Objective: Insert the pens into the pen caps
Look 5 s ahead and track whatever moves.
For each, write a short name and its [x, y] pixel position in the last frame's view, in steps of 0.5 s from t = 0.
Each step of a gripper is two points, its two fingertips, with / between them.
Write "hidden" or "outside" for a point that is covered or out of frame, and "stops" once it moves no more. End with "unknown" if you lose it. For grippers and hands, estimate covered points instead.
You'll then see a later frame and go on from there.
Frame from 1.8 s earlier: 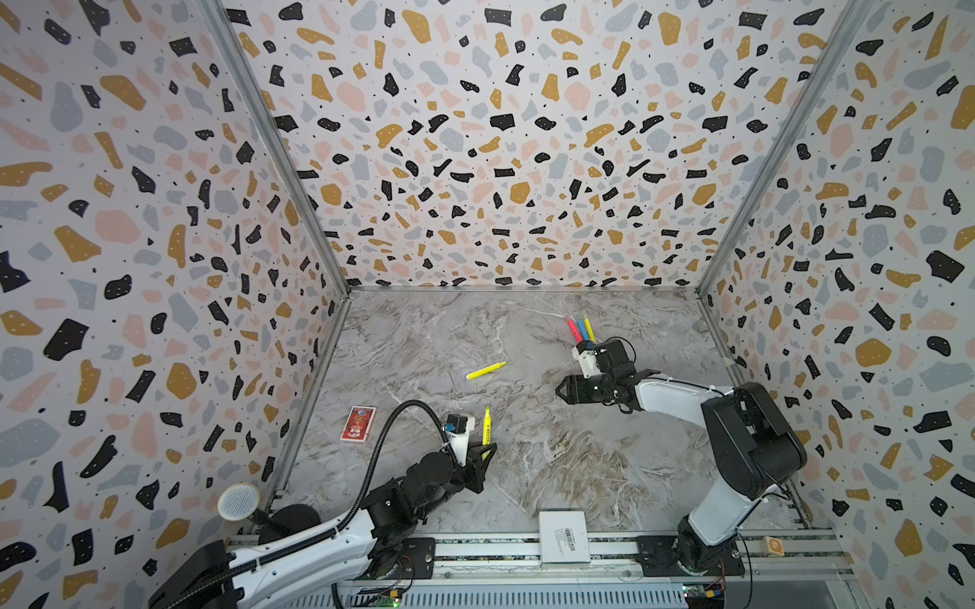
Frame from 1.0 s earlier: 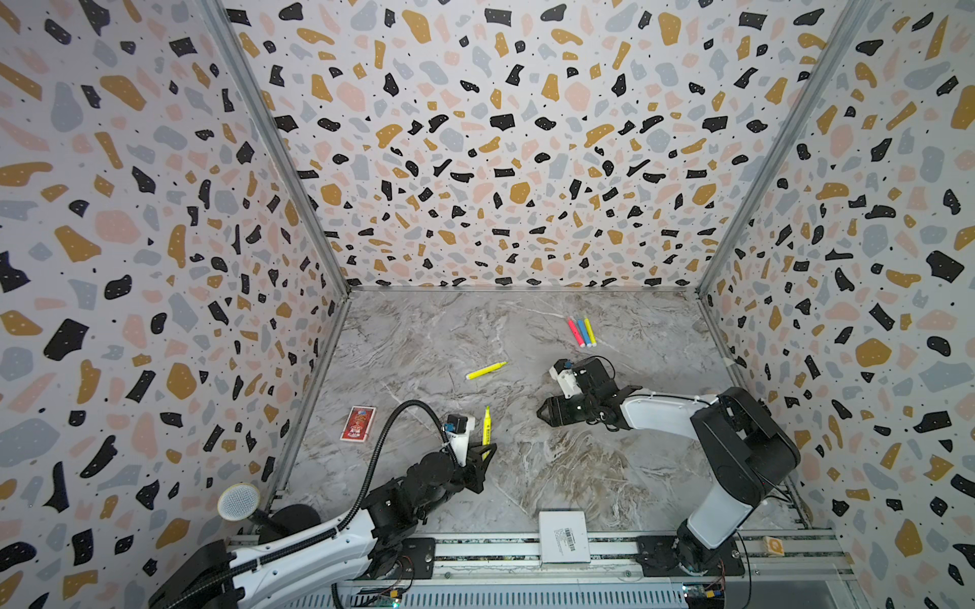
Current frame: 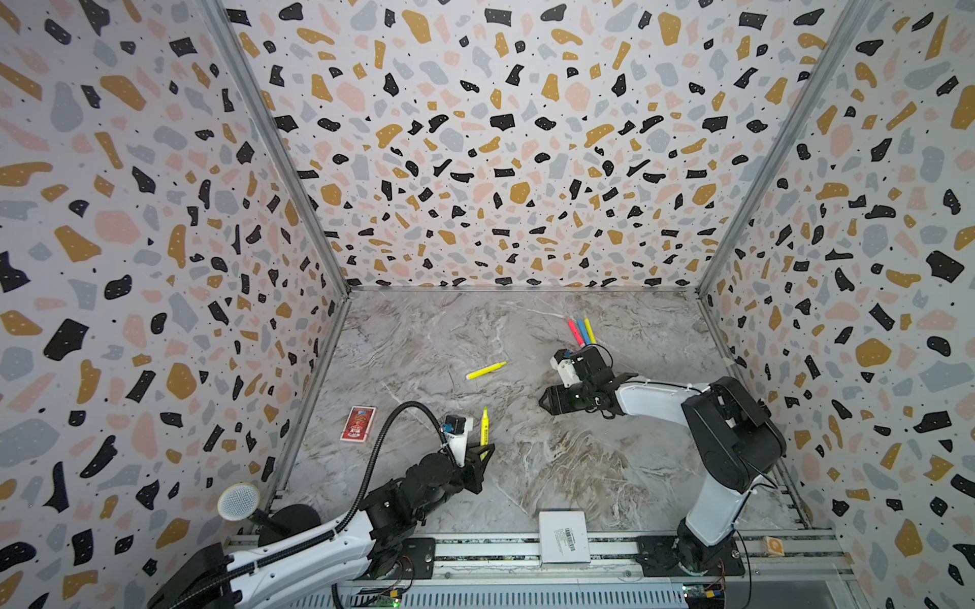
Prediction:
robot's right gripper: [539, 404]/[558, 400] [529, 415]/[547, 409] [527, 390]/[545, 385] [530, 398]/[548, 393] [532, 421]/[551, 414] [532, 400]/[551, 393] [531, 406]/[550, 400] [528, 420]/[546, 412] [530, 404]/[546, 399] [537, 409]/[543, 407] [535, 406]/[540, 404]

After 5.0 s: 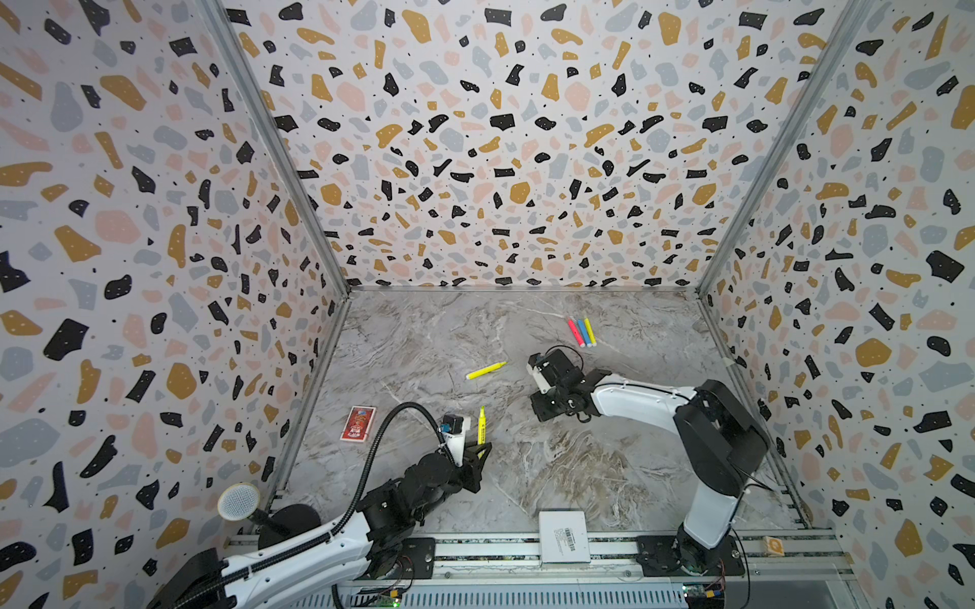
yellow highlighter pen: [481, 429] [494, 428] [515, 424] [527, 422] [526, 421] [524, 419] [522, 416] [520, 423] [518, 435] [516, 447] [511, 442]
clear pen cap: hidden [550, 368] [538, 370] [529, 376] [526, 385] [523, 387] [520, 389] [519, 398] [519, 412] [519, 425] [514, 420]
robot's left gripper: [487, 444]/[491, 445] [500, 440]/[503, 442] [528, 438]/[531, 440] [535, 435]/[537, 437] [534, 435]/[537, 437] [534, 435]/[536, 437] [530, 429]/[533, 430] [528, 428]/[531, 430] [527, 429]/[530, 431] [522, 452]/[525, 454] [516, 458]/[519, 460]
robot's right gripper: [535, 406]/[540, 404] [549, 369]/[551, 368] [541, 365]/[542, 364] [528, 377]/[529, 376] [525, 385]/[526, 383] [524, 395]/[525, 393] [522, 427]/[525, 416] [521, 381]/[530, 366] [507, 387]/[512, 380] [514, 418]/[516, 415] [509, 423]/[512, 421]

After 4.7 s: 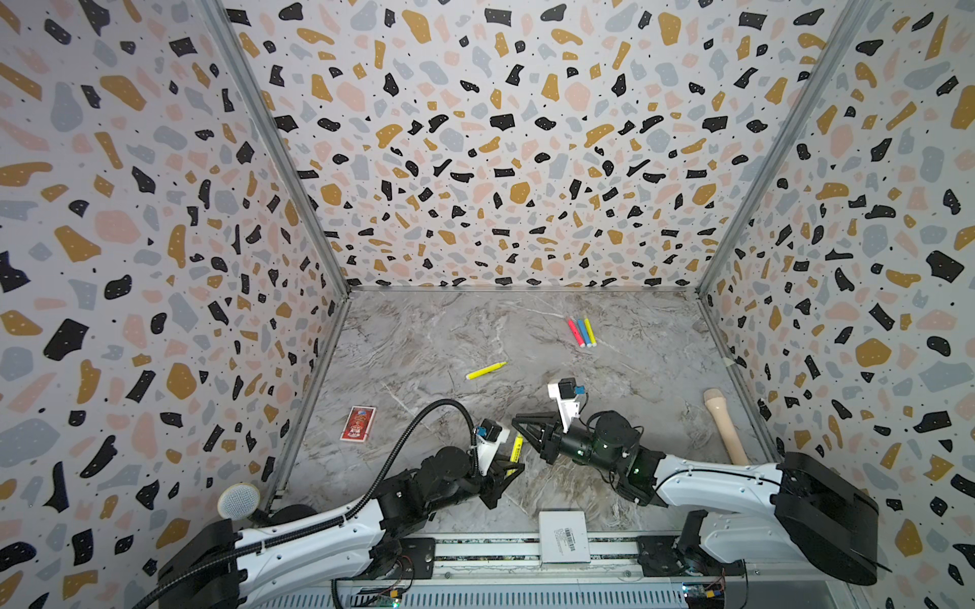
yellow highlighter pen: [515, 452] [509, 435] [503, 419] [503, 420] [506, 414] [525, 392] [545, 362] [553, 335] [564, 335] hidden [570, 333]
clear pen cap: [519, 431] [510, 413] [501, 394] [502, 394] [506, 389] [522, 369] [536, 355] hidden hidden hidden hidden
robot's left gripper: [520, 458]/[523, 461] [521, 447]/[523, 449] [511, 427]/[514, 429] [512, 427]/[515, 429] [511, 427]/[514, 429] [487, 420]/[508, 426] [480, 421]/[502, 427] stops
robot's right gripper: [512, 427]/[515, 424] [512, 415]/[517, 411] [512, 421]/[520, 408] [499, 426]/[504, 416] [497, 421]/[499, 418] [524, 386]/[528, 384] [539, 361]/[544, 359] [547, 335]/[551, 333] [560, 332]/[564, 330] [557, 333]/[567, 329] [541, 342]/[554, 337]

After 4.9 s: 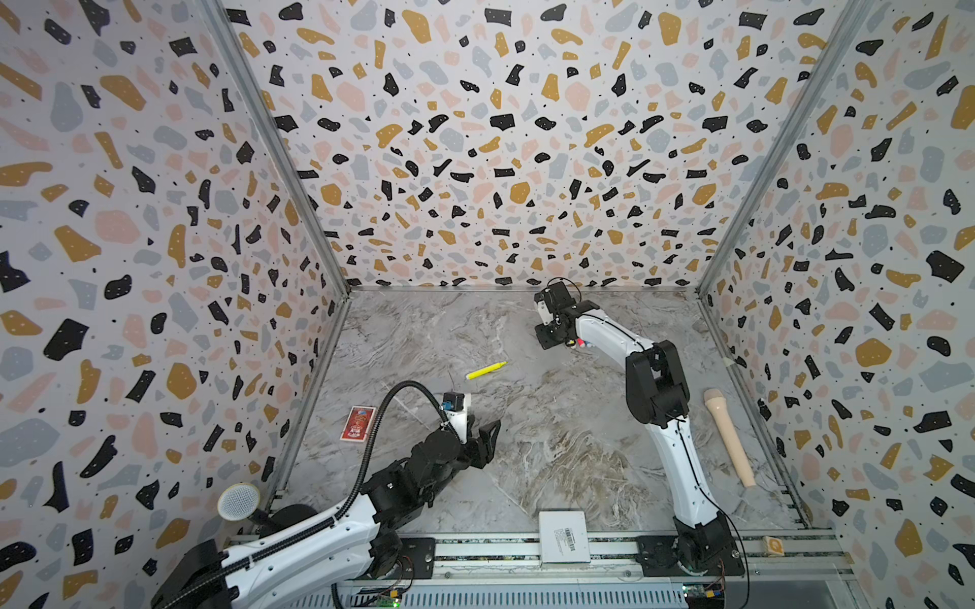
robot's left gripper: [477, 417]/[499, 422] [477, 417]/[500, 423] [477, 415]/[500, 421] [463, 377]/[486, 378] [468, 364]/[488, 366] [470, 370]/[487, 373] [476, 376]/[491, 379] [480, 361]/[495, 364] [486, 374]/[499, 377] [498, 389]/[501, 390] [526, 421]/[528, 422]
robot's right gripper: [540, 340]/[553, 335] [548, 337]/[562, 333] [553, 341]/[568, 337] [558, 333]/[575, 328] [568, 383]/[584, 378] [570, 398]/[585, 393] [570, 396]/[585, 392] [570, 396]/[585, 392] [571, 396]/[586, 392] [582, 390]/[598, 388] [561, 407]/[569, 401]

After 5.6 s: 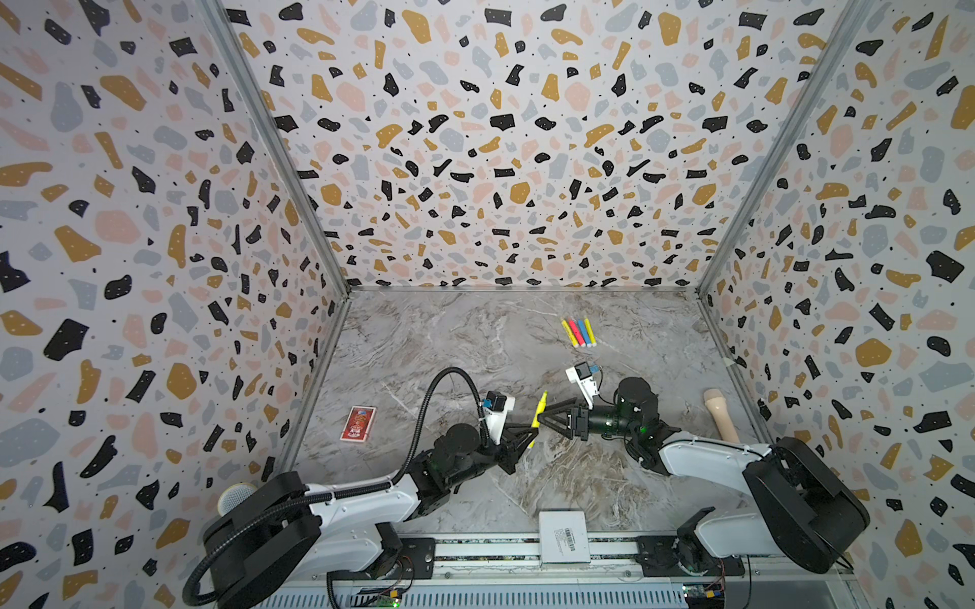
yellow highlighter pen: [536, 419] [536, 420] [536, 421] [535, 423] [528, 421] [519, 428] [510, 429] stops
robot's left gripper: [534, 429]/[536, 430] [534, 433]/[536, 434] [535, 427]/[542, 432] [537, 429]/[540, 430] [531, 429]/[533, 431] [520, 434]/[523, 436] [513, 438]/[516, 440] stops
robot's right gripper: [538, 417]/[543, 411] [534, 412]/[535, 411] [533, 413]/[534, 411] [532, 414]/[533, 412] [564, 368]/[577, 367] [586, 353]/[604, 355] [580, 364]/[596, 365] [569, 382]/[585, 382] [583, 374]/[597, 374] [587, 384]/[602, 385] [583, 373]/[597, 375]

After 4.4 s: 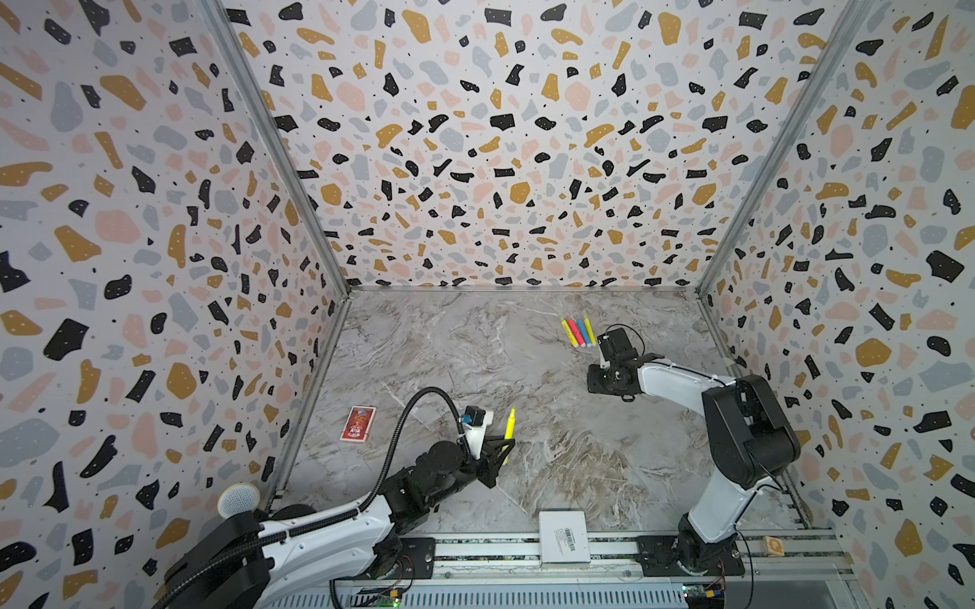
yellow highlighter pen: [509, 431] [508, 430] [508, 429] [507, 428] [507, 427] [513, 425] [529, 423] [535, 420] stops
clear pen cap: hidden hidden hidden hidden hidden hidden [539, 364] [536, 367] [537, 369] [537, 376] [537, 386]
robot's left gripper: [511, 440]/[513, 441] [510, 438]/[512, 440] [509, 438]/[512, 439] [509, 438]/[512, 439] [509, 437]/[512, 439] [514, 432]/[516, 434] [534, 428]/[536, 430] [539, 424]/[541, 426] stops
robot's right gripper: [588, 382]/[603, 384] [583, 372]/[598, 374] [583, 375]/[597, 377] [584, 375]/[595, 376] [582, 377]/[587, 377] [560, 353]/[563, 353] [545, 356]/[546, 355] [535, 366]/[536, 365] [536, 370]/[537, 369] [536, 365]/[537, 364] [536, 380]/[537, 378]

